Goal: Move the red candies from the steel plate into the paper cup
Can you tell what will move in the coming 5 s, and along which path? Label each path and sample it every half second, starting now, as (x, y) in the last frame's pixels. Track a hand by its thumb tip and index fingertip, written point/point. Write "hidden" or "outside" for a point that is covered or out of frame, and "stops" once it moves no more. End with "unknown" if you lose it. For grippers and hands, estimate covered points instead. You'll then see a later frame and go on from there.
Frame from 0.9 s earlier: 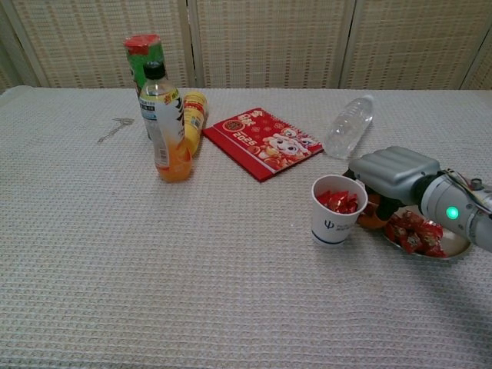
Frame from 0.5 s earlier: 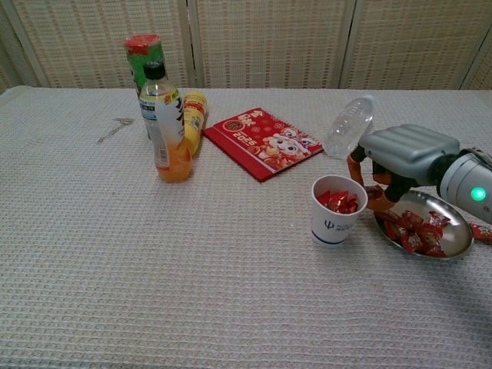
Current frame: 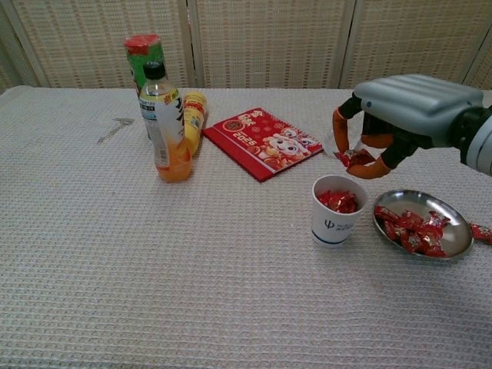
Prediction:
red wrapped candy: (354, 158) (338, 188) stops
red wrapped candy: (482, 233) (482, 233) (482, 233) (482, 233) (483, 235) (485, 234) (475, 198) (389, 169) (341, 181) (332, 199) (335, 200)
right robot hand: (347, 171)/(344, 153) (341, 195)/(313, 161) (413, 187)/(382, 141) (469, 228)/(456, 201) (490, 245)/(480, 228) (489, 244)/(481, 229) (471, 208)/(469, 195) (385, 178)/(383, 166) (340, 188)/(332, 172) (345, 198)/(321, 171) (365, 185)/(332, 146)

